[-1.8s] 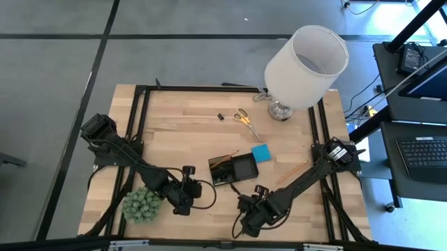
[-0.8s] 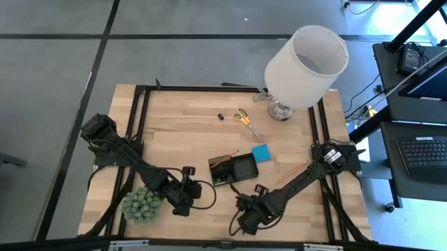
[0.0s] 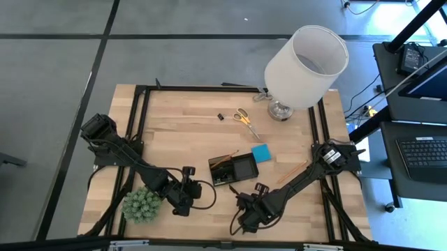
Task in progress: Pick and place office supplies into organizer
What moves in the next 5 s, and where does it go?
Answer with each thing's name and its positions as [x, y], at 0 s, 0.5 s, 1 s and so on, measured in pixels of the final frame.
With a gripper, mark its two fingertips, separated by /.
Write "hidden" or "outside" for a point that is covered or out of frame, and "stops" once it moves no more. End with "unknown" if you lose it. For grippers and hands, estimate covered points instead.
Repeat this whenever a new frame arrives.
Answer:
black pen: [238, 195] [238, 195] [236, 202] [234, 203] [231, 203] [228, 204] stops
robot's left gripper: [199, 190]/[199, 194] [200, 191]/[199, 194] [207, 197]/[206, 201] [210, 202]/[209, 206] [211, 201]/[211, 204] [211, 202]/[210, 206] [214, 195]/[213, 203] [219, 201]/[217, 208] stops
robot's right gripper: [249, 208]/[250, 204] [252, 209]/[254, 205] [253, 207]/[253, 206] [250, 207]/[250, 205] [246, 206]/[246, 205] [241, 207]/[242, 206] stops

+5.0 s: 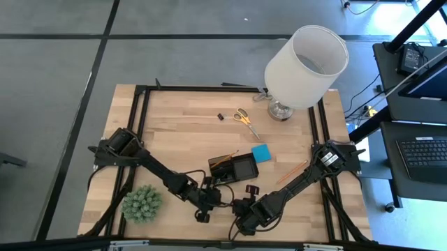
black pen: [227, 204] [227, 205] [228, 206] hidden hidden hidden hidden hidden hidden [219, 166] [219, 166]
robot's left gripper: [220, 204]/[220, 206] [220, 205]/[219, 207] [216, 202]/[216, 204] [208, 170]/[208, 172] [206, 160]/[206, 162] [208, 159]/[207, 161] [211, 156]/[211, 159] [211, 158]/[210, 162] [210, 158]/[209, 163] [208, 173]/[208, 179] [210, 191]/[210, 196]
robot's right gripper: [240, 208]/[241, 206] [242, 210]/[243, 203] [251, 209]/[253, 199] [258, 200]/[260, 190] [257, 198]/[259, 189] [256, 199]/[259, 189] [254, 197]/[257, 187] [255, 195]/[257, 185] [259, 197]/[261, 187] [266, 212]/[263, 203] [268, 212]/[263, 204]

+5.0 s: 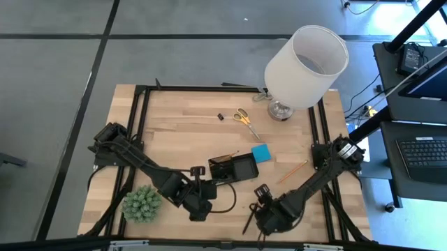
black pen: [249, 219] [249, 219] [249, 219] [249, 219] [249, 213] [248, 206] stops
robot's left gripper: [210, 191]/[210, 196] [209, 192]/[209, 197] [209, 192]/[209, 197] [209, 191]/[209, 196] [209, 191]/[209, 196] [211, 189]/[211, 194] [222, 203]/[222, 207] [225, 208]/[225, 212] [224, 207]/[224, 210] [224, 205]/[224, 208] [223, 203]/[223, 209]
robot's right gripper: [268, 212]/[263, 204] [259, 211]/[253, 203] [261, 209]/[255, 201] [259, 210]/[253, 202] [257, 207]/[253, 201] [254, 204]/[254, 203] [254, 205]/[253, 203] stops

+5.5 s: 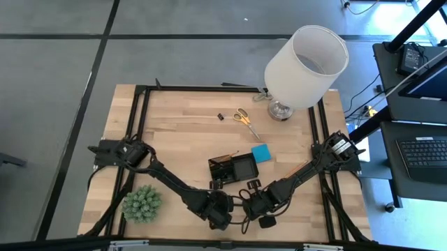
black pen: [246, 205] [246, 205] [247, 206] [247, 206] [247, 207] [247, 207] [247, 199] [249, 188] hidden hidden hidden
robot's left gripper: [225, 200]/[225, 205] [225, 202]/[225, 205] [225, 204]/[225, 204] [226, 205]/[226, 205] [227, 206]/[227, 206] [225, 204]/[225, 204] [204, 188]/[204, 188] [192, 176]/[192, 176] [194, 180]/[194, 180] [196, 183]/[196, 183] [188, 177]/[188, 177]
robot's right gripper: [253, 208]/[252, 204] [253, 208]/[252, 204] [254, 210]/[253, 206] [254, 210]/[253, 207] [255, 209]/[254, 205] [255, 208]/[254, 206] [256, 199]/[256, 197] [247, 173]/[246, 171] [242, 154]/[242, 152] [242, 153]/[240, 152] [236, 150]/[234, 149]

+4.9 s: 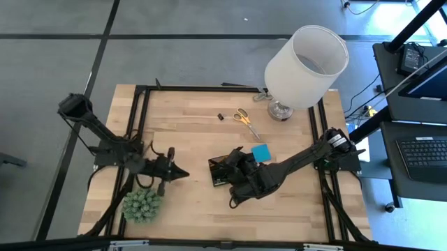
robot's right gripper: [236, 151]/[235, 150] [235, 150]/[233, 149] [233, 153]/[231, 153] [233, 154]/[230, 153] [232, 160]/[229, 158] [252, 182]/[250, 178] [279, 183]/[278, 178] [281, 183]/[279, 178] [278, 187]/[276, 182] stops

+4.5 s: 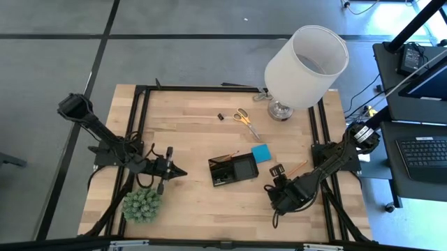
orange pencil: [293, 172] [293, 172] [293, 172] [293, 172] [293, 172] hidden hidden hidden [260, 180] [229, 189] [216, 201]
robot's left gripper: [188, 175]/[188, 175] [188, 175]/[188, 175] [188, 175]/[188, 175] [188, 175]/[188, 175] [188, 175]/[188, 175] [188, 175]/[188, 175] [188, 175]/[188, 175] [188, 175]/[188, 175] [188, 175]/[188, 175] [194, 180]/[192, 186] [211, 182]/[210, 191]
robot's right gripper: [278, 187]/[276, 183] [278, 187]/[276, 183] [278, 185]/[276, 181] [278, 185]/[276, 181] [279, 185]/[278, 182] [278, 183]/[278, 182] [272, 184]/[272, 184] [265, 186]/[265, 186] [246, 185]/[246, 185] [223, 198]/[223, 198] [215, 215]/[215, 215]

